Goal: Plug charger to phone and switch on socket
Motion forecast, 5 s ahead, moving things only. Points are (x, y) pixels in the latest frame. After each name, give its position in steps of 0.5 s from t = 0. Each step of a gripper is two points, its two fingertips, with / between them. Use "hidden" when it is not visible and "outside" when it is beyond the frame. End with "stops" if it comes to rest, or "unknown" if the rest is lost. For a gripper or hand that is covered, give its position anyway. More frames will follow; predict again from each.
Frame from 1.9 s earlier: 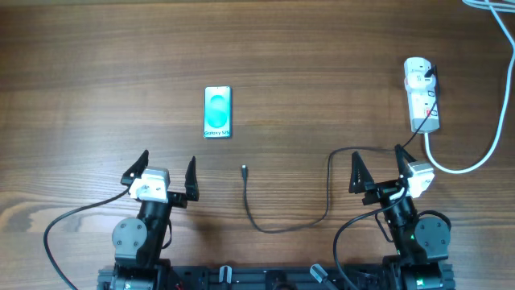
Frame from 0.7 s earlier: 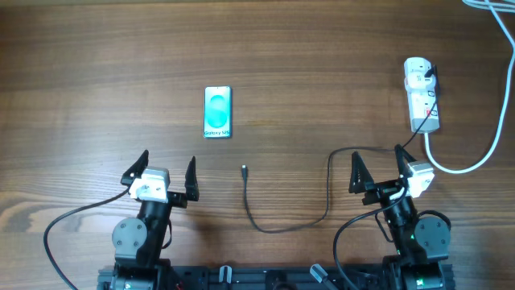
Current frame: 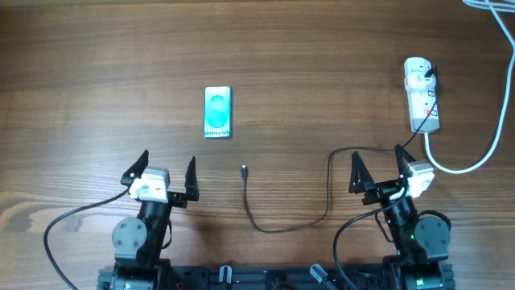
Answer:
robot's left gripper: (150, 151)/(193, 158) (150, 151)/(193, 158) (150, 151)/(193, 158) (150, 151)/(193, 158) (139, 128)/(186, 134) (167, 45)/(211, 56) (184, 63)/(224, 70) (194, 92)/(230, 89) (201, 108)/(234, 110) (207, 116)/(242, 116) (211, 114)/(235, 114)
robot's right gripper: (355, 153)/(395, 146) (355, 153)/(395, 146) (355, 153)/(395, 146) (355, 153)/(395, 146) (357, 152)/(398, 144) (367, 117)/(414, 111) (341, 95)/(381, 98) (339, 96)/(379, 100) stops

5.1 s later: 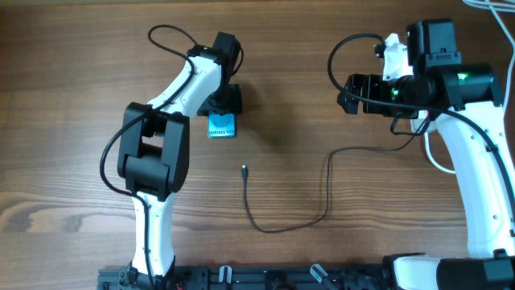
blue-screen smartphone: (221, 111) (217, 107) (226, 95) (239, 81) (253, 74) (256, 65) (247, 56) (241, 52) stops
robot's left gripper: (211, 114)/(234, 113) (206, 114)/(230, 113) (199, 87)/(224, 82) (231, 87)/(249, 72) (249, 79)/(262, 59) (262, 77)/(271, 54) (246, 66)/(250, 39) (241, 64)/(241, 34) stops
robot's right gripper: (340, 99)/(379, 103) (340, 99)/(379, 103) (340, 99)/(379, 103) (339, 95)/(379, 98) (339, 93)/(379, 97) (339, 89)/(379, 92) (339, 83)/(378, 90) stops

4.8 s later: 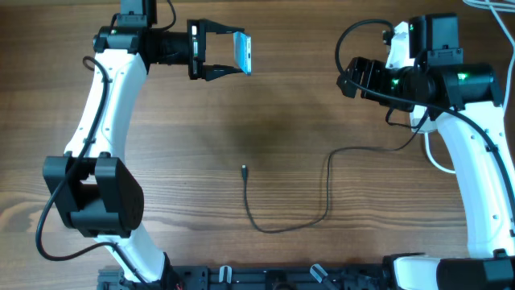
blue-screen smartphone: (242, 52) (240, 53) (242, 62) (245, 72) (246, 72) (244, 71) (241, 73) (275, 59) (257, 52) (244, 45) (235, 29)
robot's left gripper: (242, 64)/(243, 34) (242, 65)/(243, 35) (246, 77)/(251, 51) (251, 86)/(257, 59) (252, 86)/(258, 60) (249, 84)/(255, 57) (248, 91)/(258, 49) (232, 82)/(249, 44) (227, 56)/(245, 33) (235, 53)/(240, 37) (230, 32)/(232, 22)
robot's right gripper: (339, 81)/(378, 91) (339, 81)/(378, 91) (298, 74)/(332, 74) (250, 80)/(279, 78) (244, 74)/(254, 74) (247, 70)/(249, 70) (242, 71)/(243, 71) (275, 61)/(275, 62) (261, 55)/(262, 57) (246, 44)/(247, 45) (235, 28)/(235, 30)

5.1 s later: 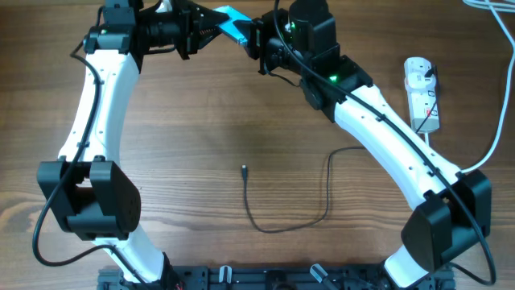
blue-screen smartphone: (233, 25) (231, 22) (229, 34) (214, 69) (184, 53) (139, 44) (134, 45) stops
black charger cable: (327, 179) (327, 179) (327, 179) (327, 179) (327, 179) (327, 179) (327, 179) (325, 165) stops
robot's left gripper: (228, 25)/(229, 19) (235, 22)/(235, 18) (232, 25)/(233, 24) (223, 72)/(224, 72) (188, 47)/(187, 46) (143, 38)/(142, 38) (136, 40)/(136, 39) stops
robot's right gripper: (236, 26)/(236, 27) (234, 23)/(234, 24) (250, 29)/(253, 49) (295, 72)/(324, 85) (270, 110)/(290, 111) (243, 163)/(253, 163) (241, 177)/(248, 176) (256, 133)/(256, 133) (255, 132)/(257, 133) (257, 129)/(257, 129) (255, 129)/(265, 128)

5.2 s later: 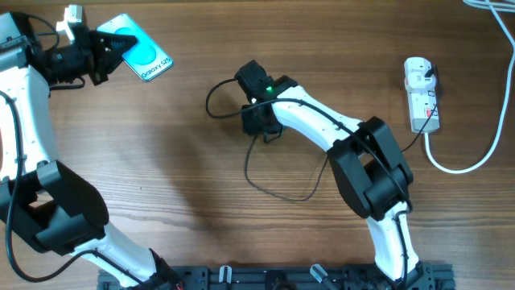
blue-screen smartphone: (135, 47) (136, 48) (189, 48) (198, 49) (203, 51) stops
black charger cable: (326, 162) (330, 154) (319, 147) (318, 145) stops
robot's left gripper: (137, 42)/(136, 41) (138, 42)/(138, 41) (193, 43)/(193, 42) (201, 43)/(201, 43) (205, 45)/(205, 44) (207, 44)/(207, 44) (207, 44)/(207, 43) (207, 43)/(207, 42) (207, 42)/(206, 42) (207, 42)/(206, 42) (211, 43)/(211, 43)
robot's right gripper: (252, 129)/(262, 128) (240, 114)/(241, 114) (228, 114)/(228, 114) (225, 109)/(225, 109) (224, 106)/(224, 106) stops

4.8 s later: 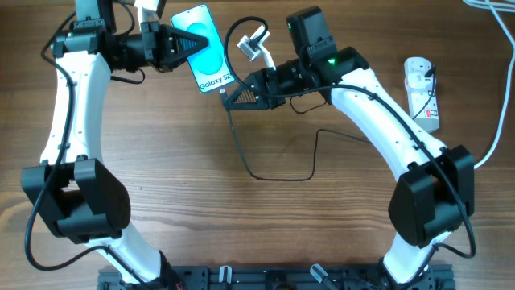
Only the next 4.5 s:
blue-screen smartphone: (204, 48) (208, 50) (206, 46) (207, 52) (208, 58) (209, 74) (221, 98) (228, 107) (226, 113) (239, 114)
black charger cable: (316, 143) (315, 143) (319, 140) (319, 142) (319, 143) (316, 147) (316, 153) (317, 156) stops
robot's left gripper: (207, 42)/(206, 42) (211, 43)/(211, 43) (210, 42)/(210, 42) (211, 41)/(211, 41) (214, 45)/(214, 45) (208, 70)/(209, 70) (227, 96)/(228, 96) (229, 106)/(230, 106) (228, 111)/(232, 109) (227, 112)/(236, 108)
robot's right gripper: (225, 105)/(225, 105) (225, 104)/(225, 104) (227, 97)/(227, 97) (226, 96)/(226, 96) (231, 92)/(231, 92) (235, 94)/(247, 96) (245, 99)/(262, 101) (246, 98)/(264, 101) stops

